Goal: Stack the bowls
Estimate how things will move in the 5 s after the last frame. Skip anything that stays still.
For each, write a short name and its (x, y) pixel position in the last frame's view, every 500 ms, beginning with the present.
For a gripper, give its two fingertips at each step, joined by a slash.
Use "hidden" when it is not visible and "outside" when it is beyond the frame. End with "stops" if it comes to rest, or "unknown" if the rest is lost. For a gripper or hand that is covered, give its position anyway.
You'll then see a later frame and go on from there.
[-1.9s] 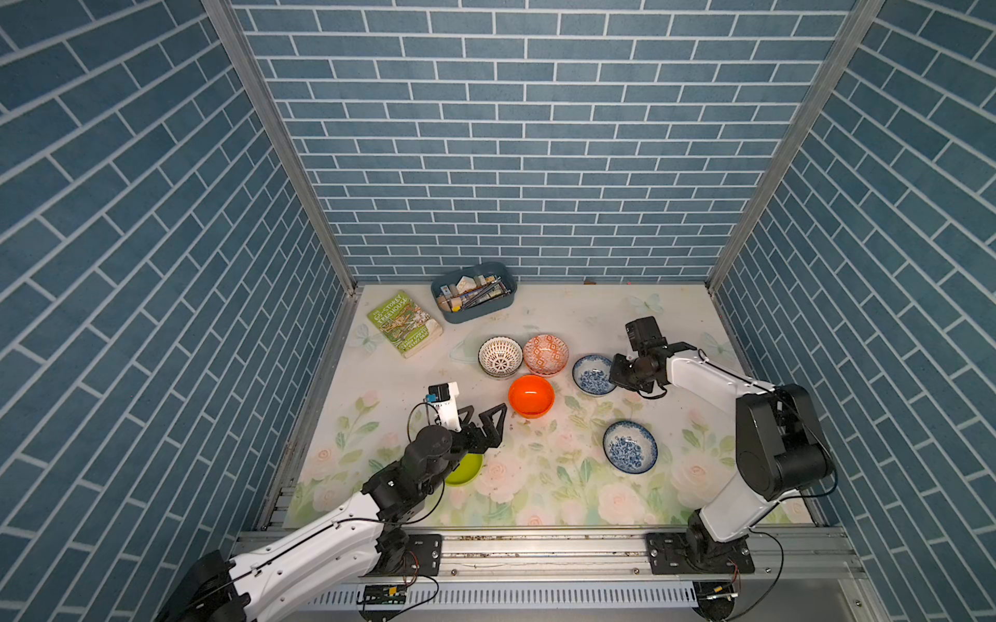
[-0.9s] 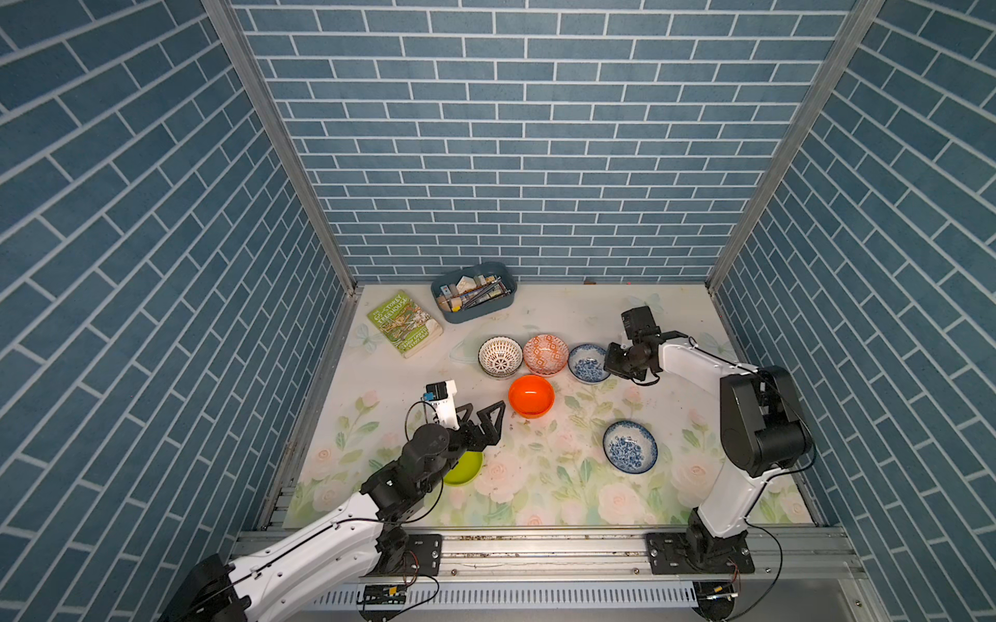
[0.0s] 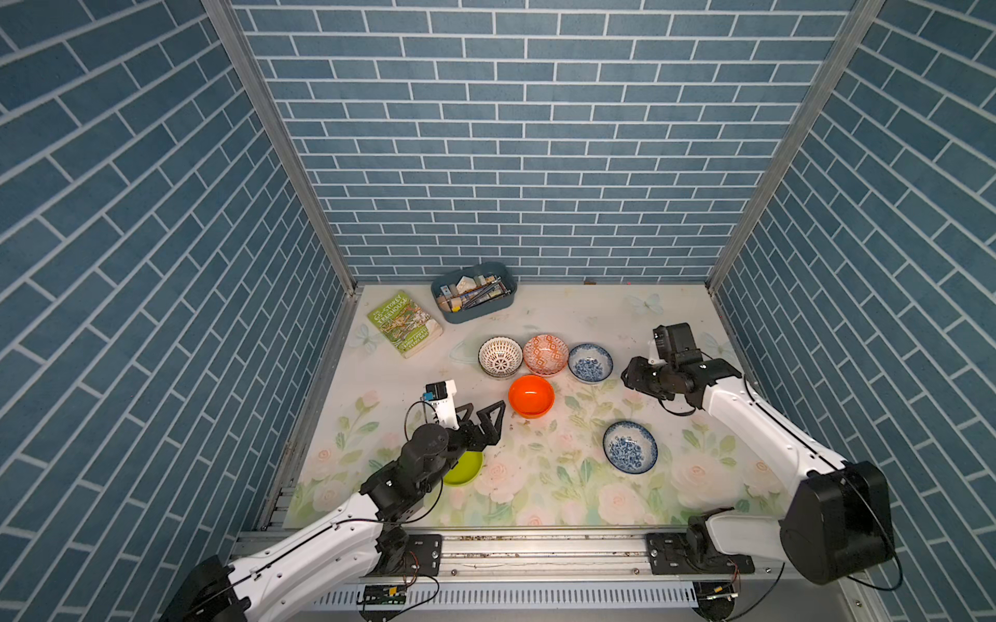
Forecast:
blue floral bowl: (630, 446) (630, 446) (630, 446) (628, 446) (625, 437) (616, 384) (600, 359) (592, 353) stops
robot's right gripper: (623, 376)/(640, 382) (639, 435)/(659, 443) (643, 445)/(658, 451) (646, 450)/(653, 453) (645, 445)/(647, 446) (638, 391)/(640, 392) (619, 358)/(621, 359) (612, 357)/(614, 358) stops

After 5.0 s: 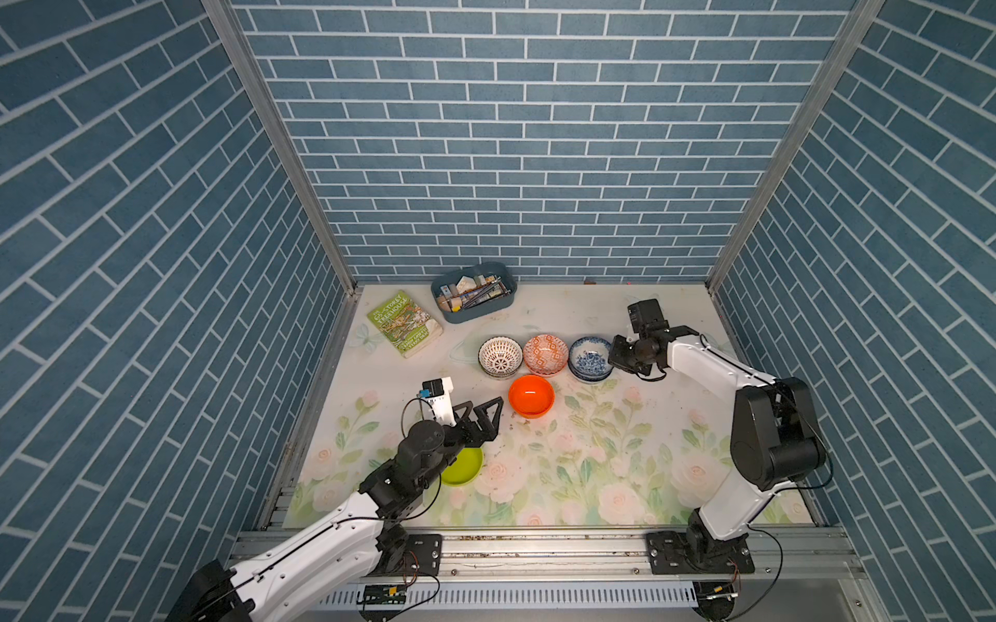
robot's left gripper: (472, 403)/(502, 400) (472, 403)/(501, 400) (472, 404)/(501, 401) (472, 404)/(501, 401) (472, 404)/(501, 401) (477, 406)/(508, 402) (501, 395)/(525, 391) (503, 404)/(526, 399) (510, 402)/(532, 398) (522, 404)/(544, 402) (500, 398)/(538, 393)
robot's right gripper: (610, 361)/(613, 362) (608, 362)/(612, 364) (605, 360)/(614, 364) (611, 364)/(613, 365) (607, 364)/(615, 367) (611, 348)/(624, 353) (599, 375)/(627, 385) stops

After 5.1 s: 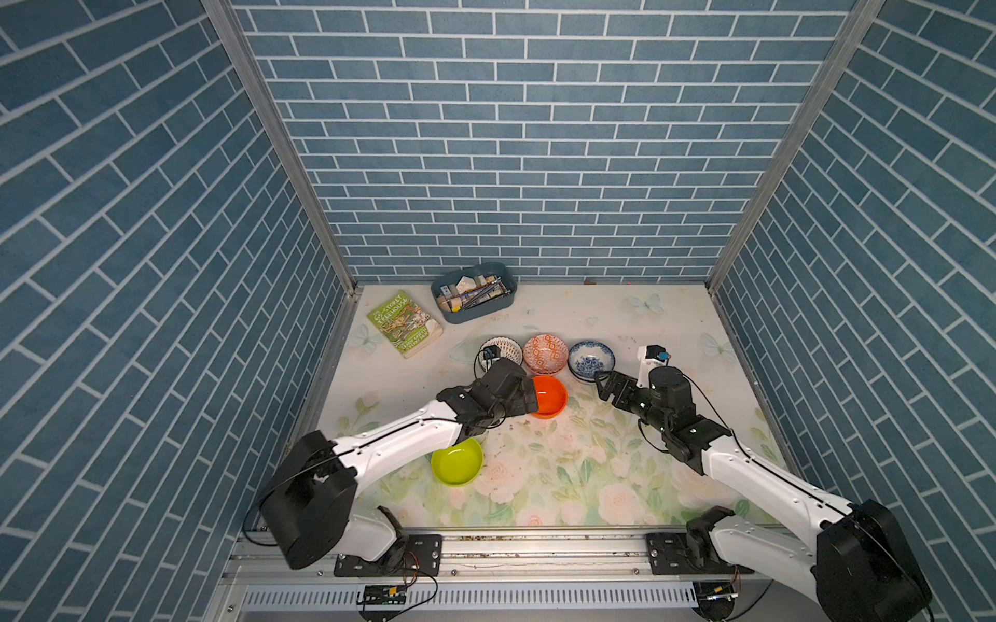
lime green bowl: (458, 460) (458, 460) (458, 460) (470, 453) (494, 435) (519, 420) (529, 411) (532, 409) (549, 390) stops
robot's left gripper: (495, 398)/(534, 392) (437, 448)/(472, 435) (428, 470)/(456, 458) (446, 460)/(458, 455) (470, 438)/(473, 438) (495, 420)/(498, 419) (505, 414)/(508, 413) (500, 415)/(520, 411) (474, 420)/(508, 412) stops
robot's right gripper: (595, 374)/(621, 384) (590, 379)/(614, 387) (589, 380)/(612, 387) (589, 380)/(612, 388) (580, 383)/(602, 389) (555, 403)/(577, 405) (547, 411)/(560, 411) (553, 412)/(555, 412) (572, 389)/(574, 389) stops

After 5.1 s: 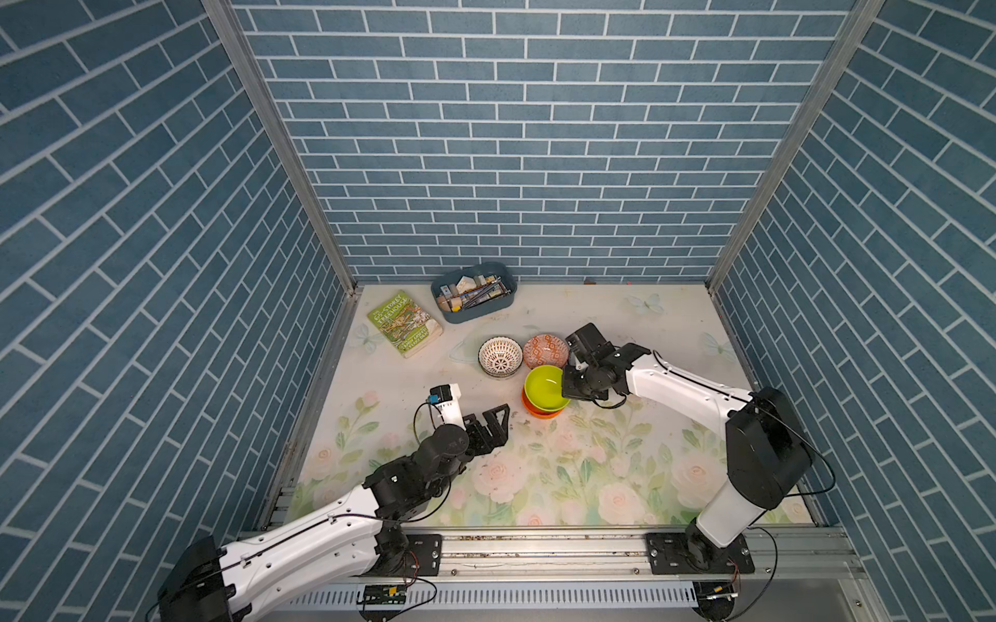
robot's left gripper: (475, 416)/(508, 408) (474, 415)/(506, 407) (473, 415)/(505, 407) (473, 416)/(504, 407) (469, 417)/(502, 407) (428, 377)/(470, 364) (374, 375)/(416, 357) (359, 390)/(401, 374) (366, 380)/(408, 367) (372, 373)/(413, 362) (372, 373)/(413, 362)
robot's right gripper: (566, 391)/(569, 392) (562, 394)/(564, 394) (559, 394)/(569, 395) (558, 391)/(572, 392) (579, 370)/(602, 373) (633, 364)/(677, 375) (670, 370)/(716, 385) (674, 381)/(718, 394) (666, 375)/(711, 381) (659, 367)/(701, 369) (656, 368)/(698, 369)

